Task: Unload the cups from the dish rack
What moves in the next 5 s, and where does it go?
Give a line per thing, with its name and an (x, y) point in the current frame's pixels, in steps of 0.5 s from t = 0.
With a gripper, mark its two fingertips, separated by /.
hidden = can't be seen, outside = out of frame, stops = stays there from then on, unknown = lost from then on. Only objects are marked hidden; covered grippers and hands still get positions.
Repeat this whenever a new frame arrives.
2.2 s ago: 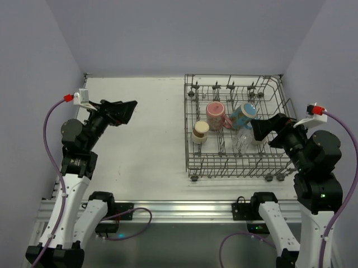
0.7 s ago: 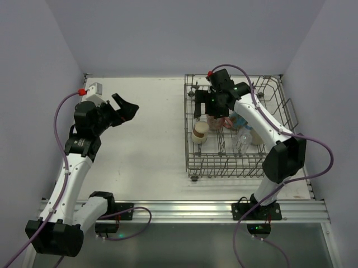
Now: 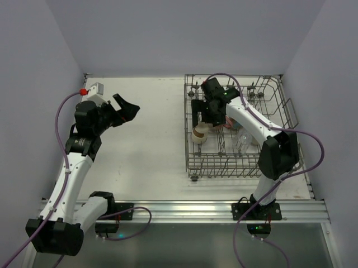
cream cup with brown band: (200, 132) (200, 132) (202, 130) (202, 113) (188, 103) (168, 105) (159, 109) (148, 97) (127, 83) (107, 91) (99, 91)
robot's left gripper: (123, 113)/(138, 107) (124, 113)/(139, 108) (125, 114)/(140, 108) (141, 108)/(150, 107) (152, 114)/(150, 114) (152, 113)/(150, 112) (154, 112)/(151, 111) (154, 108)/(154, 108) (125, 65)/(126, 64) (111, 89)/(111, 89) (102, 95)/(102, 94)
robot's right gripper: (194, 126)/(213, 125) (192, 129)/(210, 129) (194, 130)/(208, 129) (203, 105)/(219, 106) (183, 100)/(193, 101) (169, 101)/(176, 103) (159, 105)/(164, 108) (157, 103)/(163, 107) (185, 80)/(204, 85) (203, 104)/(223, 105) (206, 104)/(225, 104)

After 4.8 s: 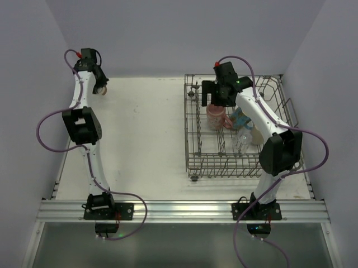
cream cup with brown band: (100, 88) (97, 96) (95, 99) stops
robot's left gripper: (104, 87)/(104, 87) (101, 96)/(102, 96) (99, 100)/(105, 97) (97, 97)/(109, 90) (94, 78)/(107, 70) (98, 71)/(111, 62) (109, 76)/(121, 68) (112, 76)/(124, 68) stops
robot's right gripper: (204, 105)/(223, 105) (207, 104)/(226, 104) (207, 103)/(226, 104) (207, 108)/(226, 104) (208, 114)/(224, 106) (208, 115)/(224, 106) (207, 115)/(222, 105) (208, 118)/(223, 108) (209, 121)/(224, 111) (208, 120)/(223, 110) (207, 118)/(222, 108)

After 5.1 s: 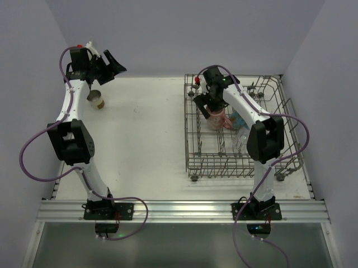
pink patterned mug: (216, 116) (216, 116) (217, 116) (219, 113) (220, 103) (218, 88) (213, 80) (209, 72) (209, 70) (206, 72) (205, 72)
robot's left gripper: (114, 77)/(126, 70) (115, 78)/(126, 71) (116, 79)/(128, 71) (128, 74)/(139, 68) (133, 73)/(143, 68) (154, 78)/(157, 76) (175, 85)/(173, 87) (181, 88)/(179, 91) (189, 85)/(189, 87) (196, 82)/(196, 84) (198, 80)/(197, 81)
robot's right gripper: (207, 118)/(222, 108) (208, 121)/(223, 111) (211, 119)/(226, 111) (208, 113)/(225, 107) (211, 99)/(229, 99) (214, 81)/(232, 87) (211, 72)/(218, 84) (212, 65)/(211, 76) (212, 64)/(209, 74) (209, 66)/(206, 75) (208, 66)/(205, 75)

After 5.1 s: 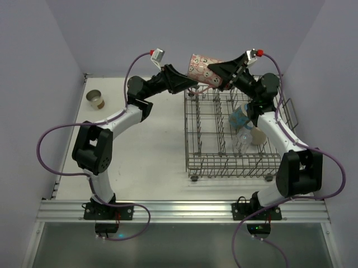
pink patterned mug: (205, 71) (204, 70) (204, 70) (201, 75) (193, 73) (177, 61) (146, 72) (117, 87) (119, 92) (116, 93) (111, 94)
robot's left gripper: (198, 80)/(197, 81) (199, 81)/(199, 82) (199, 82)/(199, 82) (196, 85)/(196, 85) (191, 90)/(191, 90) (172, 73)/(171, 72) (139, 70)/(141, 69) (114, 92)/(118, 91) (118, 98)/(122, 97) (117, 101)/(120, 100) (110, 101)/(114, 100)
robot's right gripper: (208, 66)/(205, 75) (207, 65)/(205, 74) (207, 65)/(204, 74) (204, 69)/(204, 78) (205, 79)/(202, 85) (211, 81)/(207, 84) (209, 83)/(216, 87) (208, 98)/(219, 101) (208, 106)/(221, 106) (209, 106)/(224, 107) (213, 103)/(230, 106)

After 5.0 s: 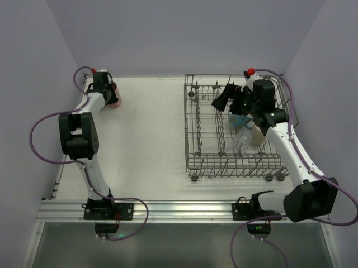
robot's left gripper: (110, 101)/(115, 100) (111, 105)/(123, 100) (112, 98)/(124, 90) (116, 89)/(129, 81) (121, 88)/(134, 81) (122, 88)/(135, 81) (124, 88)/(137, 82) (124, 89)/(137, 83) stops
robot's right gripper: (213, 103)/(230, 106) (218, 101)/(236, 104) (236, 104)/(256, 110) (240, 105)/(257, 116) (242, 103)/(257, 115) (241, 103)/(256, 115) (238, 106)/(253, 118) (236, 107)/(250, 119) (235, 108)/(249, 121) stops

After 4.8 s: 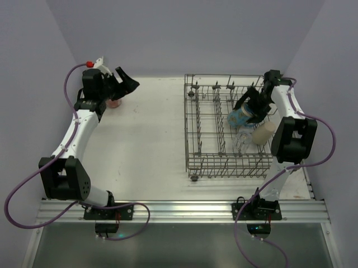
blue butterfly mug: (241, 115) (241, 114) (243, 109) (243, 107) (239, 101) (233, 94) (229, 86) (227, 84) (225, 83) (222, 83) (220, 83)
robot's left gripper: (126, 90)/(138, 84) (126, 91)/(139, 84) (129, 91)/(142, 85) (131, 91)/(144, 86) (140, 89)/(153, 84) (151, 82)/(161, 81) (169, 88)/(175, 96) (182, 102)/(185, 117) (191, 103)/(193, 118) (201, 100)/(202, 112) (207, 93)/(208, 105)
robot's right gripper: (235, 110)/(248, 122) (235, 110)/(248, 121) (237, 103)/(250, 115) (237, 103)/(250, 115) (234, 95)/(246, 108) (230, 87)/(239, 102) (228, 79)/(233, 95) (228, 75)/(229, 94) (227, 73)/(227, 92) (224, 74)/(223, 94) (224, 74)/(221, 94)

